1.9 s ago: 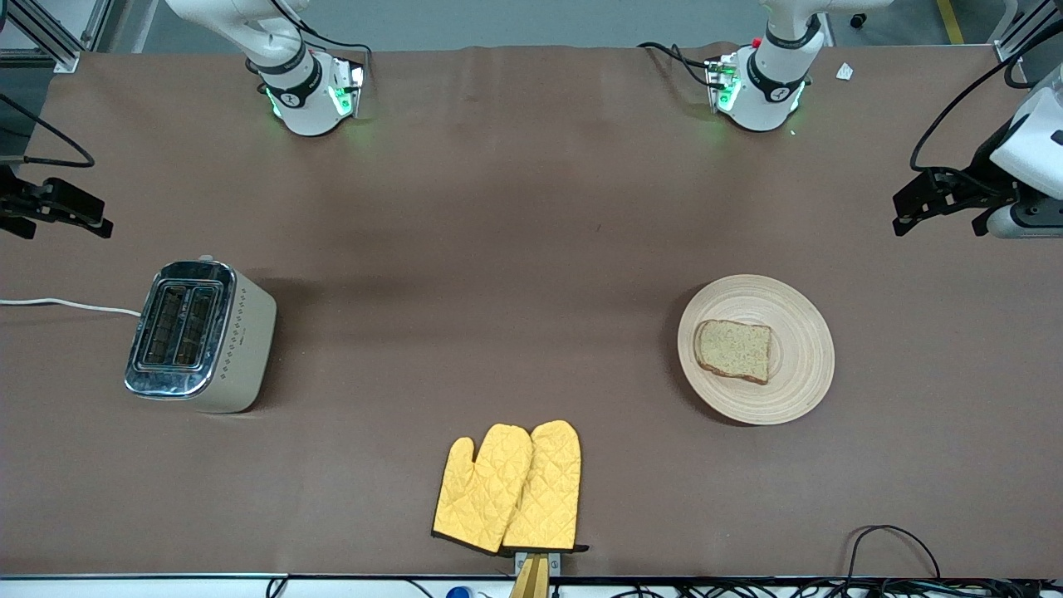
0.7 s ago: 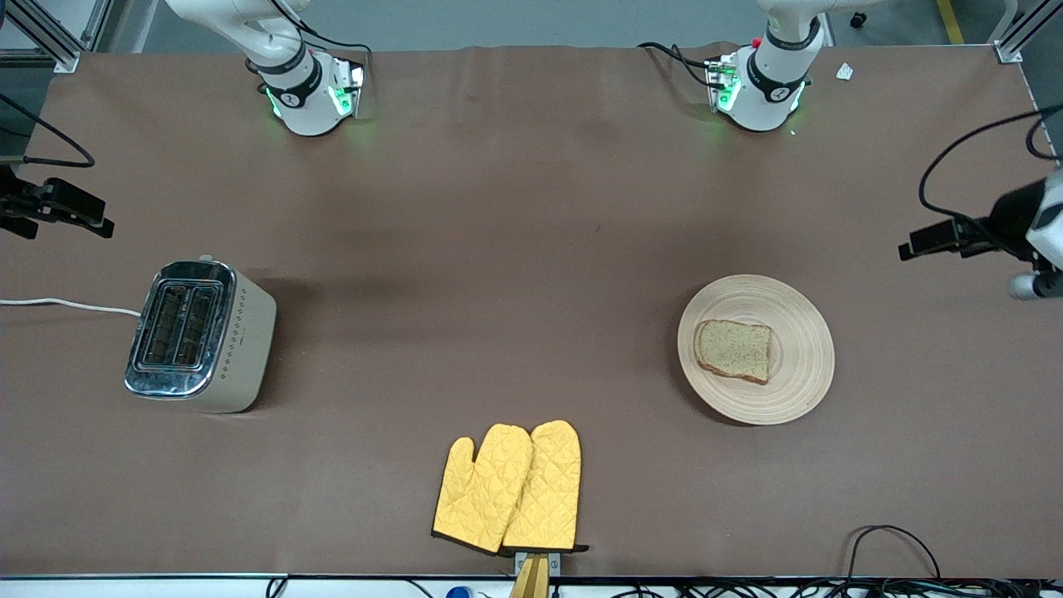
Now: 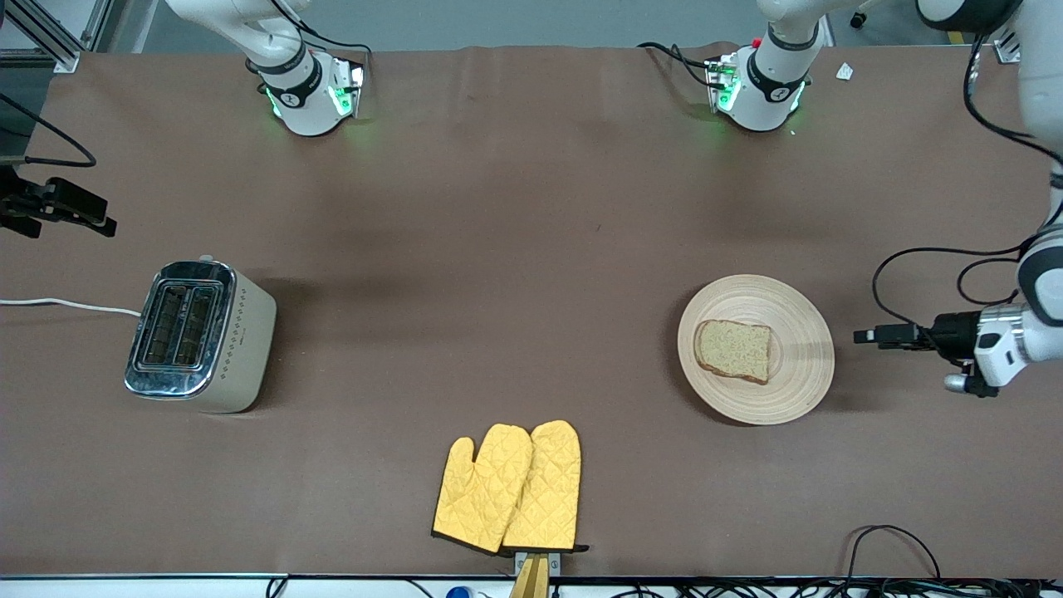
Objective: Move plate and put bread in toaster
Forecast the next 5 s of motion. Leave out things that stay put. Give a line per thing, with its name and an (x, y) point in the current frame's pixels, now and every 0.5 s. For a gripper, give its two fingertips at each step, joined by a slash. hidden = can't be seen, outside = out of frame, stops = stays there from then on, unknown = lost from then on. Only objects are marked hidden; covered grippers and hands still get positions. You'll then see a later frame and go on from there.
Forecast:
round wooden plate: (756, 349) (756, 349) (756, 349) (737, 341) (688, 338) (564, 350) (456, 340) (418, 337) stops
slice of bread: (733, 350) (733, 350) (733, 350) (715, 341) (667, 335) (543, 351) (439, 343) (400, 341) stops
robot's left gripper: (856, 337)/(879, 343) (828, 350)/(846, 359) (805, 351)/(820, 361) (803, 354)/(805, 357) (749, 354)/(750, 356) (608, 367)/(611, 369) (491, 344)/(495, 346) (465, 334)/(468, 335) (477, 355)/(495, 359) (531, 375)/(557, 382) (655, 370)/(685, 382)
robot's right gripper: (43, 232)/(112, 231) (43, 232)/(112, 231) (42, 232)/(112, 231) (40, 231)/(109, 231) (42, 232)/(111, 231) (109, 261)/(169, 262) (225, 319)/(276, 330) (275, 343)/(321, 355) (326, 338)/(369, 345) (337, 328)/(375, 334) (344, 327)/(371, 331)

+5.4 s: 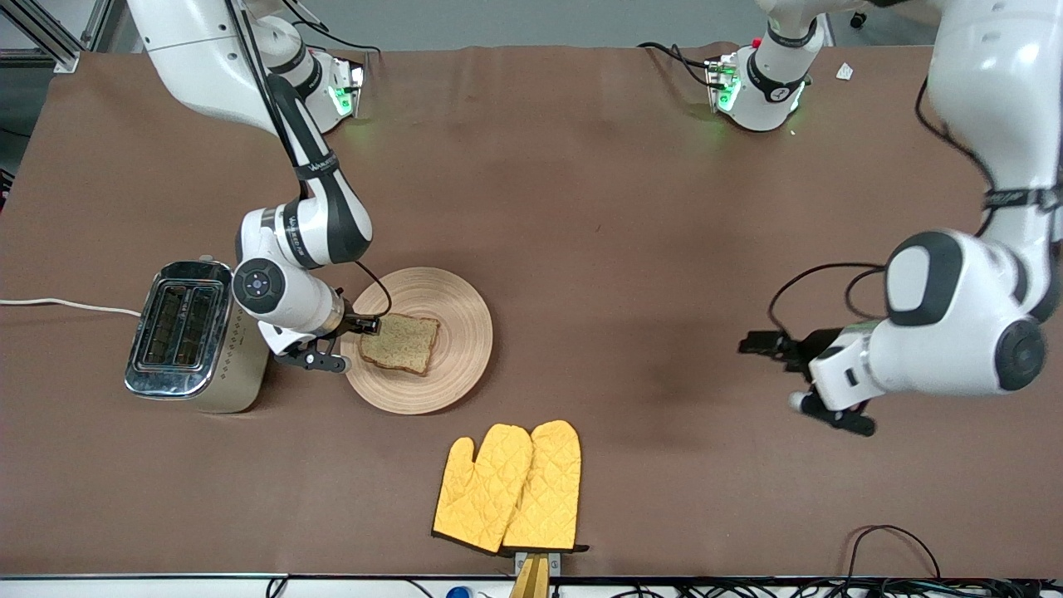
slice of bread: (399, 344) (399, 344) (399, 344) (399, 344) (399, 344) (400, 344) (402, 344) (351, 341) hidden hidden hidden
robot's left gripper: (739, 347)/(781, 364) (849, 254)/(917, 267) (846, 243)/(915, 251) (859, 240)/(932, 247) (898, 236)/(969, 238) (891, 235)/(961, 235) stops
robot's right gripper: (345, 326)/(372, 331) (351, 325)/(376, 329) (353, 326)/(377, 330) (357, 326)/(378, 330) (362, 327)/(377, 329) (367, 328)/(370, 328) (368, 326)/(370, 327) (325, 324)/(327, 324) (250, 293)/(251, 293) (194, 275)/(196, 275) (142, 287)/(144, 288)

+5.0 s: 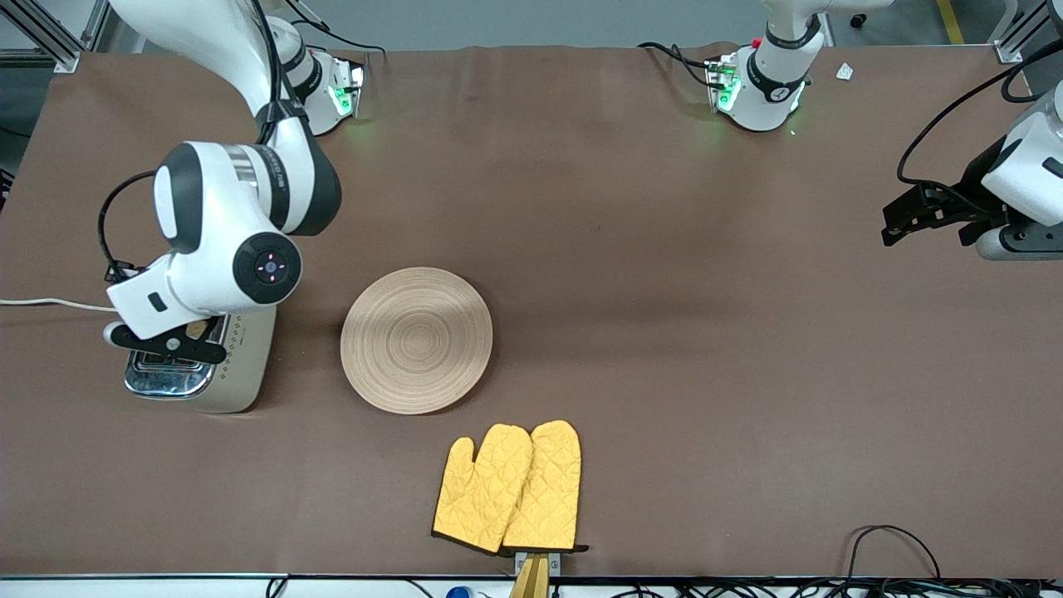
robot's right gripper: (141, 288)/(143, 288) (142, 298)/(144, 299) (141, 296)/(143, 296) (138, 296)/(140, 296) (134, 295)/(136, 296) (132, 292)/(134, 292) (138, 291)/(140, 292) (145, 308)/(147, 308) (146, 310)/(147, 311) (182, 308)/(184, 308) (182, 312)/(210, 316)

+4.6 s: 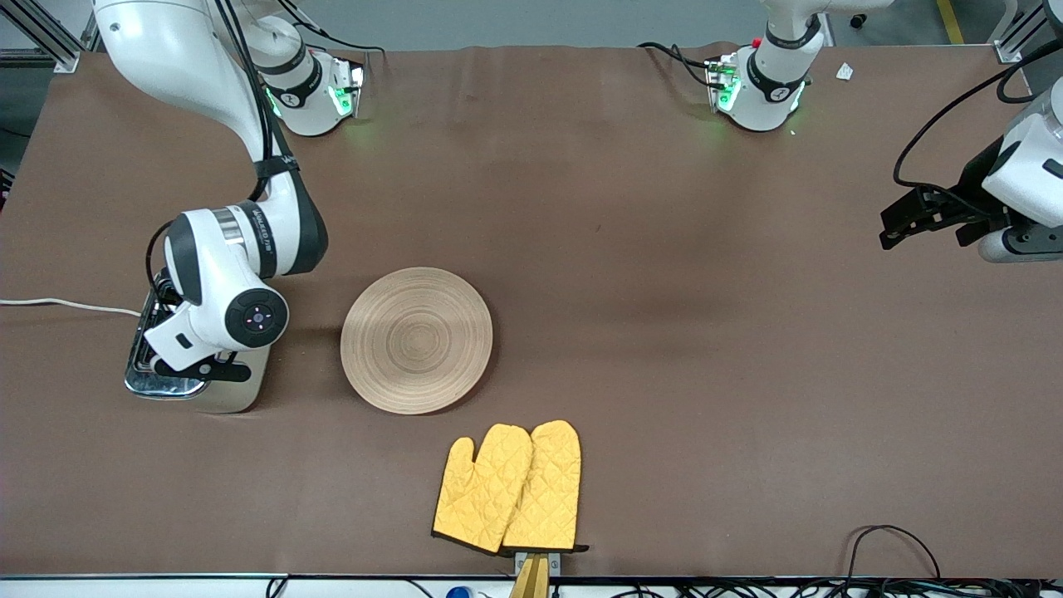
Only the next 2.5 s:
robot's right gripper: (186, 311)/(189, 311) (178, 313)/(215, 319) (186, 306)/(248, 319) (158, 301)/(219, 314) (61, 276)/(127, 289) (37, 242)/(104, 252)

